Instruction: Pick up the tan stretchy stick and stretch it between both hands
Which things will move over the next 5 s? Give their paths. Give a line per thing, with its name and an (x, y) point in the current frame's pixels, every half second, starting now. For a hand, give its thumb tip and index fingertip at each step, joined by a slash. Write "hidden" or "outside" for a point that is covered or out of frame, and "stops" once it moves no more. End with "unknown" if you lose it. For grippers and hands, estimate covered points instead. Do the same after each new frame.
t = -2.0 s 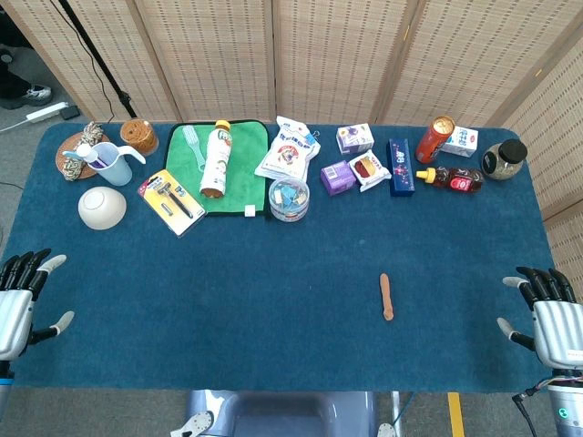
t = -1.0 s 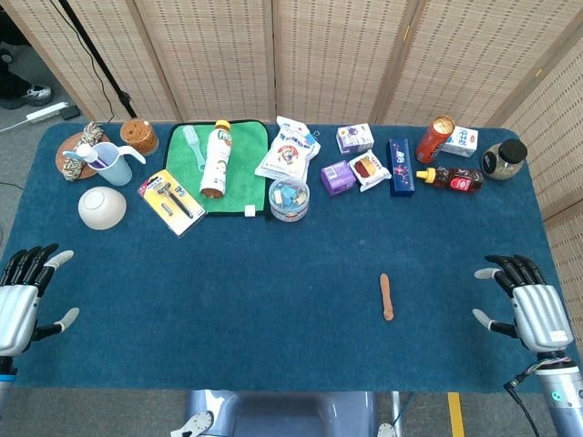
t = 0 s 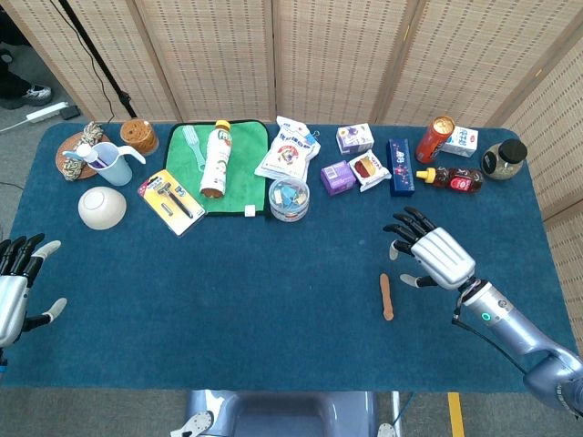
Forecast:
left robot hand: (65, 300)/(59, 243) (65, 304)/(60, 247) (64, 306)/(58, 249) (68, 309)/(64, 251) (71, 310)/(66, 251) (71, 310)/(66, 251) (67, 311)/(61, 253) (68, 310)/(62, 251) (70, 310)/(65, 251) (76, 310)/(72, 251) (108, 303)/(118, 248)
right robot hand: (402, 277)/(393, 259) (394, 281)/(382, 267) (387, 280)/(377, 272) (389, 280)/(379, 273) (390, 283)/(378, 275) (390, 286)/(376, 280) (390, 289)/(380, 284) (393, 292)/(386, 286) (394, 293)/(390, 286) (396, 288)/(398, 280) (398, 289)/(403, 280)

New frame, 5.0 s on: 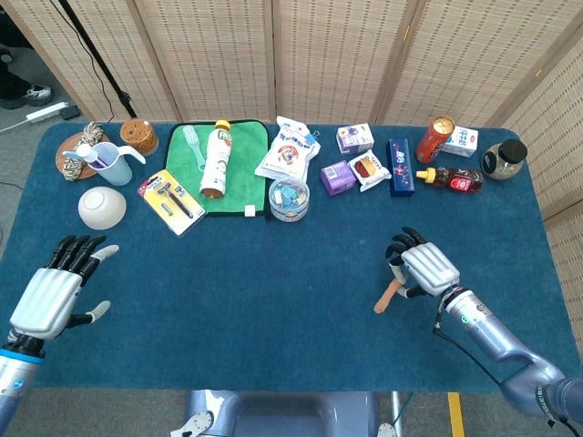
tan stretchy stick: (388, 295) (384, 293) (370, 290) (351, 282) (336, 276) (328, 276) (320, 279) (315, 281) stops
left robot hand: (108, 303)/(118, 248) (156, 303)/(175, 259) (190, 295)/(208, 268) (225, 296)/(242, 274) (256, 294)/(272, 272) (275, 294)/(290, 272) (290, 294)/(304, 273) (297, 296)/(307, 279) (301, 294)/(308, 280) (301, 292)/(302, 283) (301, 290)/(300, 283)
right robot hand: (398, 289)/(403, 280) (395, 290)/(404, 282) (380, 289)/(390, 281) (362, 283)/(371, 277) (346, 277)/(356, 272) (338, 277)/(348, 271) (330, 281)/(340, 274) stops

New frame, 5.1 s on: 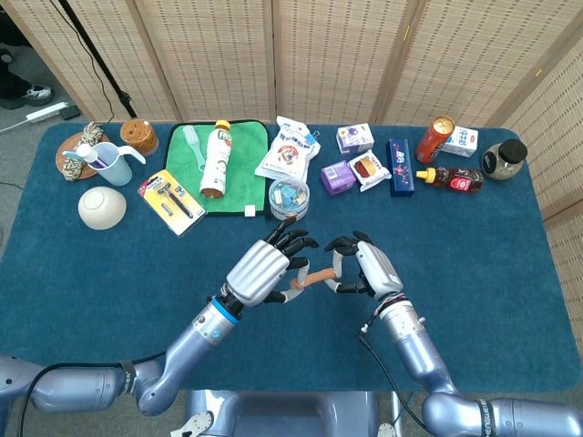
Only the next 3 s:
tan stretchy stick: (312, 279) (313, 278) (316, 273) (321, 267) (322, 265) (318, 264) (313, 263)
left robot hand: (301, 290)/(300, 282) (298, 288)/(296, 281) (294, 284)/(290, 278) (284, 271)/(278, 267) (267, 265)/(262, 262) (245, 260)/(239, 256) (224, 255)/(219, 251)
right robot hand: (327, 280)/(337, 275) (331, 280)/(341, 274) (340, 276)/(350, 272) (351, 274)/(361, 271) (363, 273)/(373, 271) (375, 276)/(384, 273) (384, 278)/(394, 275)

